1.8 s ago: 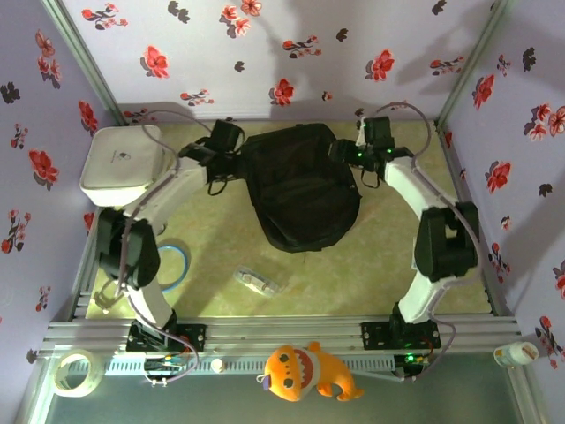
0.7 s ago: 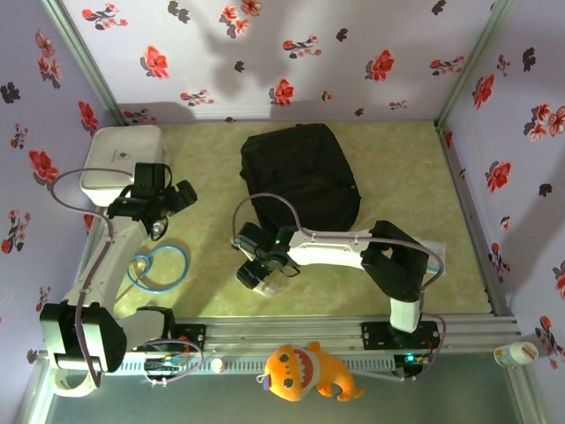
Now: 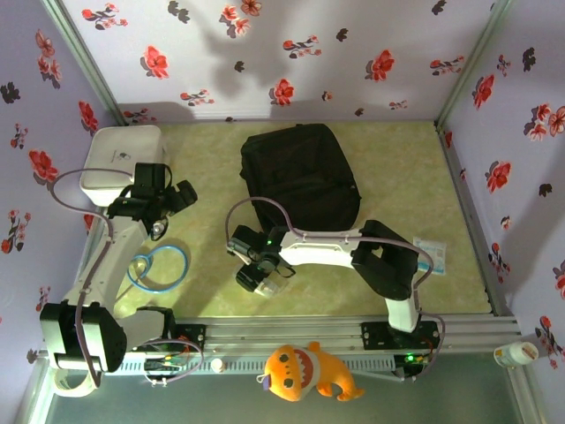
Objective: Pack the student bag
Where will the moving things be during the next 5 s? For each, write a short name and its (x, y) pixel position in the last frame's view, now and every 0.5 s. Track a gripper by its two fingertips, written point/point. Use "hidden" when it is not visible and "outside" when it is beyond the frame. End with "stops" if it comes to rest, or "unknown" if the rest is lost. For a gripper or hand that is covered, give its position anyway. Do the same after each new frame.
clear plastic stationery case: (257, 282) (256, 281) (255, 281) (259, 264) (267, 221) (269, 211) (271, 203) (276, 179) (281, 163) (284, 162) (302, 168)
robot's left gripper: (158, 210)/(186, 193) (158, 210)/(187, 193) (158, 211)/(187, 194) (172, 210)/(198, 193) (229, 206)/(245, 195) (255, 202)/(262, 197) (261, 193)/(264, 190) (265, 166)/(267, 164) (269, 150)/(270, 147) (260, 156)/(264, 144) (237, 183)/(246, 172)
robot's right gripper: (248, 281)/(263, 262) (252, 289)/(266, 268) (259, 289)/(268, 274) (260, 269)/(269, 258) (264, 227)/(277, 221) (264, 222)/(277, 216) (261, 215)/(283, 210) (280, 179)/(293, 190) (282, 163)/(285, 172) (287, 165)/(288, 169) (307, 171)/(309, 174)

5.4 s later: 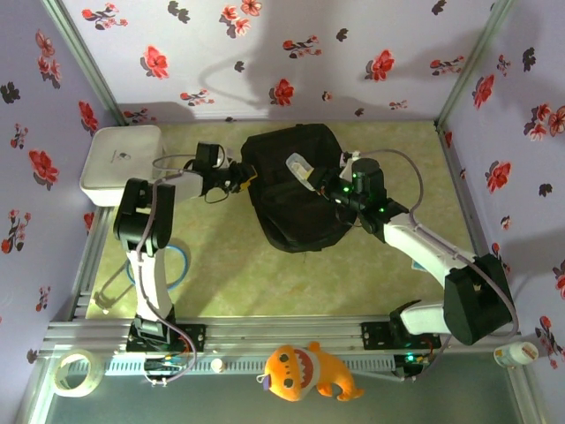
black backpack: (300, 186) (288, 191) (280, 195) (276, 197) stops
clear plastic stationery case: (305, 174) (311, 180) (309, 191) (308, 197) (309, 201) (307, 201) (310, 206) (315, 210) (308, 207) (296, 204) (286, 204)
robot's left gripper: (251, 180)/(256, 175) (242, 186)/(242, 186) (216, 198)/(229, 189) (254, 177)/(270, 175) (267, 183)/(267, 183) (269, 185)/(275, 185) (264, 185)/(278, 186) (269, 186)/(269, 186) (268, 176)/(268, 176) stops
robot's right gripper: (308, 176)/(310, 179) (312, 180)/(315, 183) (309, 195)/(312, 198) (309, 200)/(312, 202) (310, 204)/(313, 207) (307, 199)/(310, 201) (310, 204)/(313, 207) (314, 210)/(317, 212) (313, 203)/(316, 205) (293, 203)/(295, 205) (288, 206)/(290, 209)

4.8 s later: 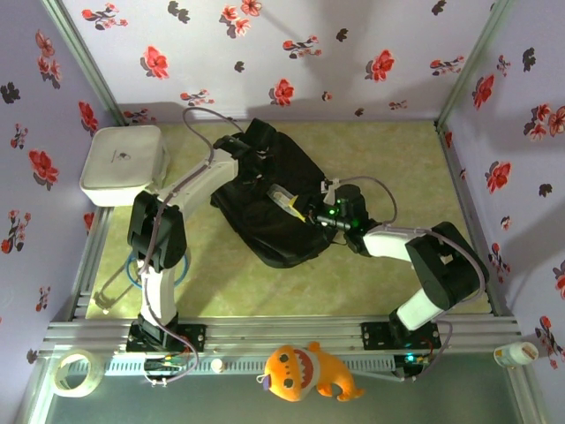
clear plastic stationery case: (288, 201) (282, 201) (276, 195) (274, 196) hidden hidden hidden hidden hidden hidden hidden
robot's left gripper: (267, 176)/(267, 176) (268, 177)/(268, 177) (267, 178)/(267, 178) (268, 179)/(268, 179) (269, 177)/(269, 177) (239, 170)/(251, 161) (203, 218)/(216, 202) (198, 225)/(211, 208) (199, 223)/(211, 207) (224, 211)/(232, 199) (247, 204)/(250, 200)
robot's right gripper: (290, 204)/(292, 207) (281, 199)/(283, 202) (284, 188)/(288, 196) (287, 196)/(290, 200) (277, 189)/(278, 190) (296, 183)/(308, 187) (251, 196)/(266, 190) (247, 199)/(257, 194) (254, 199)/(257, 197) (258, 187)/(258, 187) (260, 188)/(260, 188)

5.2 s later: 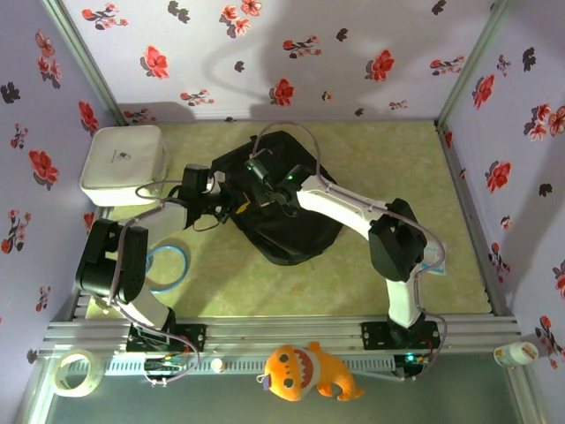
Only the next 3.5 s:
black backpack: (277, 196) (279, 197) (298, 184) (307, 180) stops
robot's left gripper: (249, 202)/(249, 202) (245, 203)/(245, 203) (257, 178)/(258, 177) (236, 162)/(253, 151) (155, 197)/(186, 185) (130, 219)/(162, 208) (153, 201)/(184, 198) (156, 196)/(186, 193)
robot's right gripper: (268, 187)/(268, 187) (307, 171)/(307, 171) (327, 164)/(327, 164) (338, 147)/(361, 152) (396, 183)/(428, 196) (399, 204)/(429, 215) (385, 200)/(415, 207) (389, 193)/(419, 202)

